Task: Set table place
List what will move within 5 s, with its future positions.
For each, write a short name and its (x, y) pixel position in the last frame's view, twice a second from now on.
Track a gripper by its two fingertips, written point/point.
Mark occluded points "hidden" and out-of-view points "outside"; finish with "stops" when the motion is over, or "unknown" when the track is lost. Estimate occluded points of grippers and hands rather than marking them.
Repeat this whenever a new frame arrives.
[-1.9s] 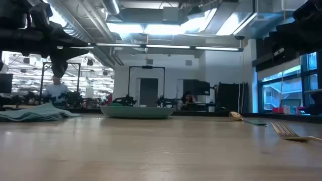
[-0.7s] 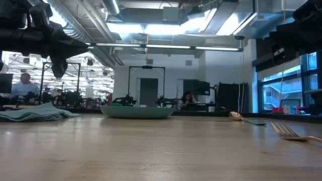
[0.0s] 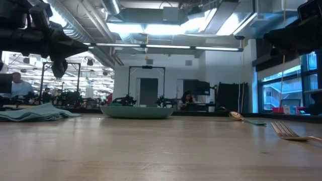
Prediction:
robot's left gripper: (88, 50)/(88, 49) (88, 50)/(88, 50) (89, 30)/(89, 29) outside outside outside outside outside (165, 22)/(167, 19) (155, 82)/(158, 80) (152, 104)/(156, 103)
robot's right gripper: (270, 37)/(265, 39) (269, 37)/(264, 40) (263, 14)/(260, 22) outside outside outside outside outside outside outside outside

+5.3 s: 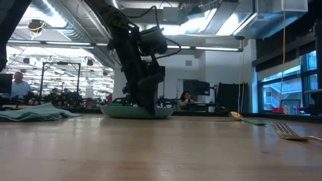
pale green plate: (137, 112) (135, 108) (146, 111) (156, 113) (164, 116) stops
robot's left gripper: (149, 115)/(152, 115) (150, 108)/(151, 108) (175, 55)/(175, 55) (170, 111)/(170, 111) (178, 106)/(180, 108) (144, 47)/(145, 45) (98, 0)/outside outside outside outside (25, 61)/(25, 61)

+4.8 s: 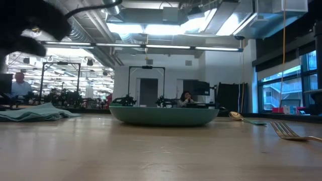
dark bowl: hidden (136, 24) (162, 74) (166, 86) (169, 96) stops
robot's left gripper: outside (122, 42)/(122, 42) (146, 79)/(147, 79) (146, 101)/(146, 101) (152, 105)/(155, 104) (170, 68)/(175, 65) (189, 21)/(194, 16) (183, 21)/(187, 17) stops
robot's right gripper: outside outside outside outside outside (225, 10)/(226, 14) (263, 56)/(267, 60) (318, 54)/outside (290, 113)/(296, 118) (270, 121)/(277, 125) (276, 123)/(282, 127)

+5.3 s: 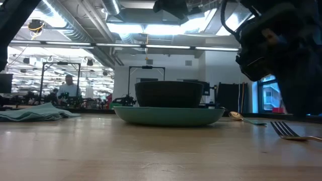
gold fork: (299, 136) (296, 136) (293, 135) (290, 135) (288, 135) (285, 135) (281, 135) (273, 136) (269, 136) stops
robot's left gripper: (183, 19)/(187, 15) (183, 19)/(187, 15) (185, 15)/(188, 11) (182, 16)/(185, 12) (181, 17)/(184, 13) (181, 17)/(184, 13) (180, 18)/(184, 14) (179, 19)/(182, 15) (174, 20)/(177, 16) stops
robot's right gripper: (290, 119)/(297, 124) outside outside (319, 142)/outside (308, 142)/outside (297, 151)/(314, 159) (298, 164)/(301, 165) (283, 106)/(283, 106) (245, 111)/(256, 117) (242, 136)/(258, 143) (247, 140)/(263, 146)

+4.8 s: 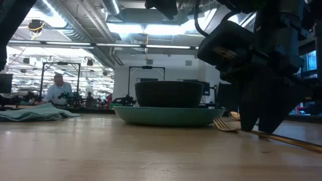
gold fork: (269, 136) (269, 136) (269, 136) (266, 136) (258, 90) (288, 54) (248, 99) (242, 111) (238, 117) (237, 121) (236, 122)
robot's left gripper: (172, 19)/(175, 15) (172, 20)/(175, 15) (172, 20)/(175, 16) (172, 20)/(175, 16) (171, 20)/(175, 16) outside outside outside stops
robot's right gripper: (248, 148)/(264, 154) (253, 150)/(269, 153) (249, 151)/(262, 153) (253, 151)/(255, 151) (240, 99)/(241, 99) (282, 60)/(284, 60) (248, 100)/(249, 101) (239, 111)/(240, 111) (234, 123)/(235, 123) (228, 124)/(234, 127) (226, 113)/(232, 118)

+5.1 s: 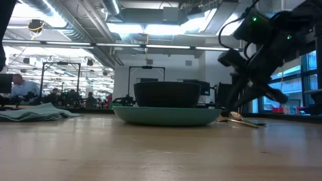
gold spoon with green handle: (247, 120) (247, 120) (247, 120) (253, 120) (261, 120) (269, 120) (269, 120) (267, 120) (242, 84) (231, 45) (210, 73)
robot's right gripper: (227, 108)/(233, 113) (250, 107)/(256, 110) (239, 114)/(245, 117) (231, 119)/(238, 122) (253, 114)/(259, 117) (262, 117)/(268, 118) (263, 123)/(269, 124) (262, 126)/(263, 126) (236, 96)/(237, 96) (224, 52)/(224, 53) (203, 79)/(203, 80)

